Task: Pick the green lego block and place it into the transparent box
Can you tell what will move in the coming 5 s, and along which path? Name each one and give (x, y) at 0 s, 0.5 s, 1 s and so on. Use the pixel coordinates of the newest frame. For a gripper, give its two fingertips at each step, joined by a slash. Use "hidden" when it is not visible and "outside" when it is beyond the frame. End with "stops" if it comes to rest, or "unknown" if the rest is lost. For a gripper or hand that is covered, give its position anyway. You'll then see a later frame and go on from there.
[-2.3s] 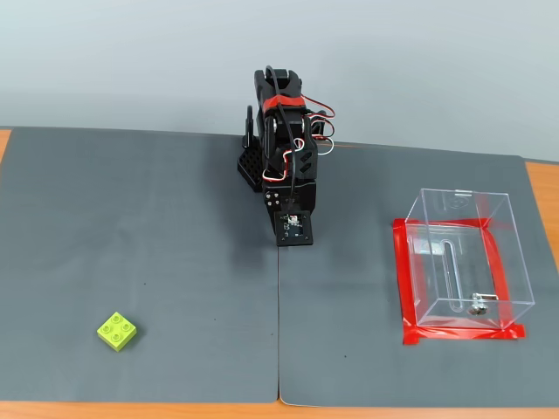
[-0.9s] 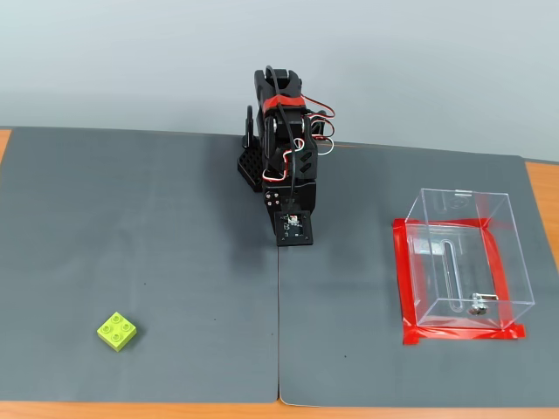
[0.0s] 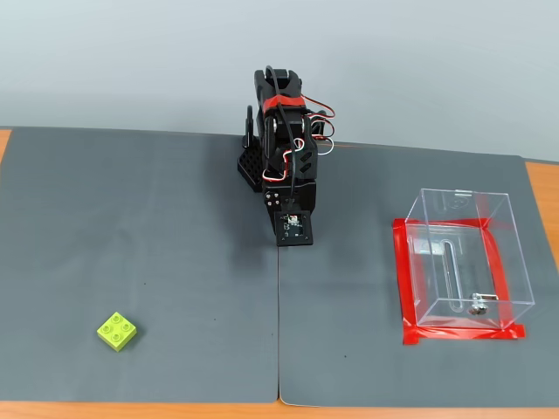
gripper: (289, 247)/(287, 247) (289, 247)/(287, 247) (289, 247)/(287, 247) (296, 248)/(294, 248) (292, 256)/(290, 256) (239, 278)/(237, 277) (188, 297)/(182, 294) (163, 312)/(126, 294) (119, 317)/(86, 294) (111, 320)/(77, 298) (118, 339)/(82, 318)

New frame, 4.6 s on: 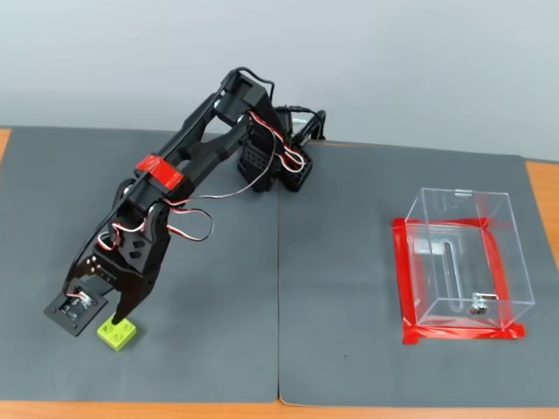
green lego block: (116, 332) (116, 332) (117, 332) (118, 332) (118, 332) (118, 333) (116, 331) (115, 331) (123, 325) (134, 319) (215, 313)
gripper: (110, 324)/(75, 302) (120, 340)/(84, 320) (133, 347)/(96, 329) (138, 348)/(103, 330) (138, 348)/(103, 330) (133, 344)/(98, 325) (128, 340)/(94, 321) (127, 341)/(113, 332) (127, 339)/(112, 331) (129, 329)/(112, 320) (217, 319)/(194, 314)

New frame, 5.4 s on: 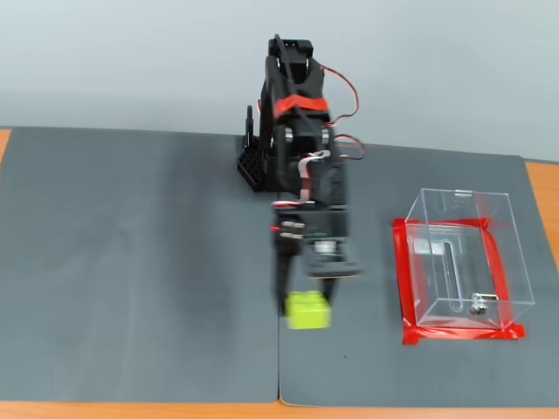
green lego block: (308, 310) (421, 271) (472, 259) (469, 271) (466, 283) (465, 289) stops
gripper: (315, 317)/(294, 318) (446, 277)/(433, 286) (494, 225)/(489, 236) (484, 229)/(481, 240) (484, 229)/(479, 248) (490, 221)/(487, 229) (439, 229)/(439, 229) (338, 218)/(337, 218) (311, 226)/(311, 226) (301, 243)/(301, 243) (298, 253)/(298, 253)

